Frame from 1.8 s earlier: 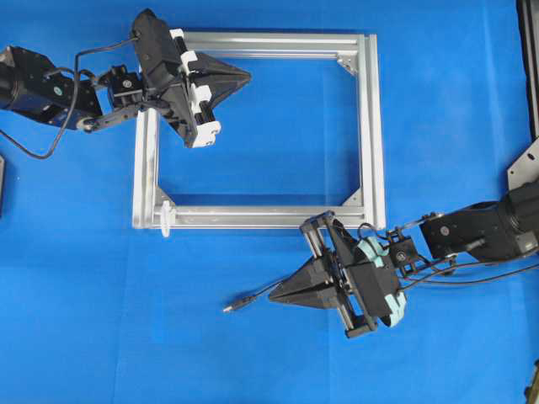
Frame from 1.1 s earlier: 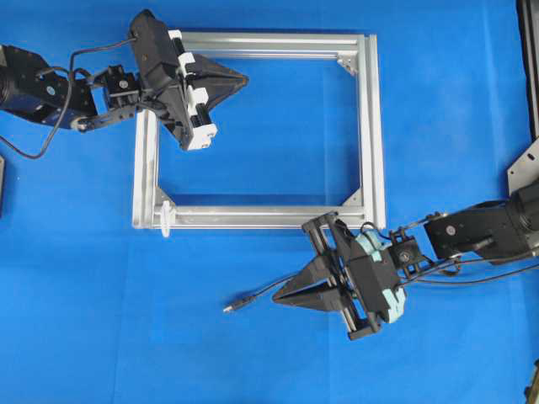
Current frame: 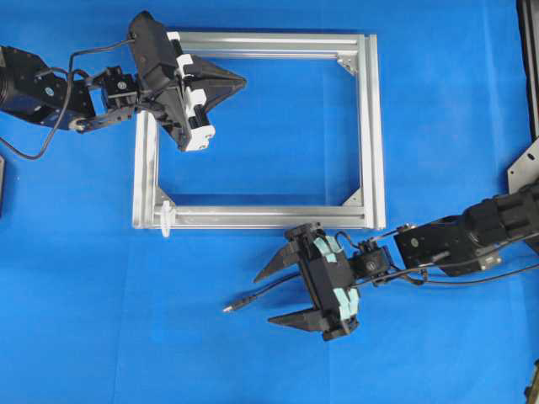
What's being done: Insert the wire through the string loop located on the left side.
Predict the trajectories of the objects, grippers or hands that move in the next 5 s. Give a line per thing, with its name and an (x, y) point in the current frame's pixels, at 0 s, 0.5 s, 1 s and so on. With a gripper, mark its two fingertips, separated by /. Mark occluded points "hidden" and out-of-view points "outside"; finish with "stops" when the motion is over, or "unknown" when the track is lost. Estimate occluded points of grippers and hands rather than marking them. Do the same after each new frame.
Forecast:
black wire with plug: (379, 279) (379, 279) (379, 284) (378, 283) (376, 283) (375, 284) (375, 284) (375, 284) (375, 284) (375, 276) (376, 253)
robot's right gripper: (271, 326)/(257, 281) (269, 318)/(259, 276) (264, 297)/(264, 296) (265, 296)/(265, 295) (262, 298)/(262, 297) (261, 298)/(260, 297) (261, 298)/(261, 297) (261, 298)/(261, 297) (261, 298)/(261, 297) (260, 296)/(260, 295) (257, 235)/(257, 234)

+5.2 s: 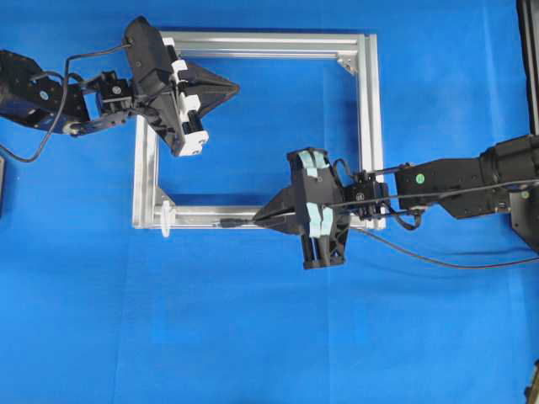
black wire with plug: (376, 239) (369, 241) (362, 244) (358, 245) (356, 245) (356, 245) (356, 245) (355, 245) (349, 247) (338, 250) (333, 252)
robot's right gripper: (257, 221)/(257, 220) (253, 218)/(253, 217) (226, 220)/(226, 219) (213, 220)/(213, 219) (213, 220)/(213, 219) (213, 221)/(213, 220) (213, 221)/(213, 220) (213, 221)/(213, 220) (202, 222)/(202, 222) (172, 224)/(172, 223) (165, 223)/(165, 222)

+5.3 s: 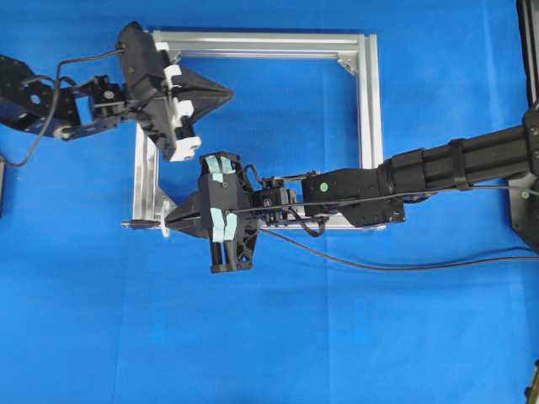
robot's left gripper: (231, 92)/(232, 95) (174, 105)/(175, 108) (132, 111)/(133, 115) (132, 185)/(132, 189) (129, 219)/(129, 223) (136, 197)/(125, 247) (146, 198)/(135, 253) (155, 204)/(145, 257) (155, 204)/(145, 257) (155, 214)/(149, 246) (155, 224)/(153, 231)

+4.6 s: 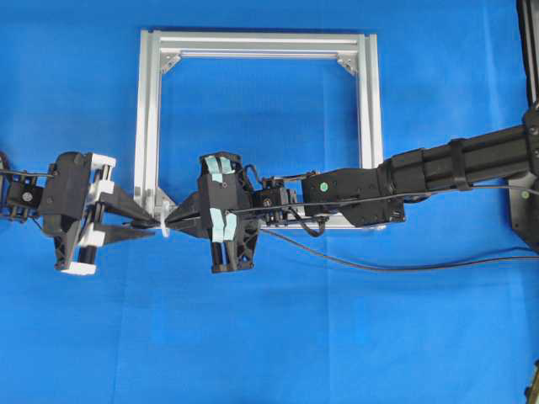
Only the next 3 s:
black wire with plug: (329, 253) (329, 253) (328, 255) (316, 257) (295, 258) (292, 255) (301, 252)
robot's left gripper: (155, 222)/(152, 235) (155, 222)/(154, 230) (155, 221)/(154, 229) (133, 217)/(132, 225) (84, 217)/(82, 225) (77, 218)/(76, 226) (79, 219)/(76, 231)
robot's right gripper: (166, 223)/(166, 222) (168, 224)/(168, 223) (168, 245)/(168, 200) (174, 250)/(175, 199) stops

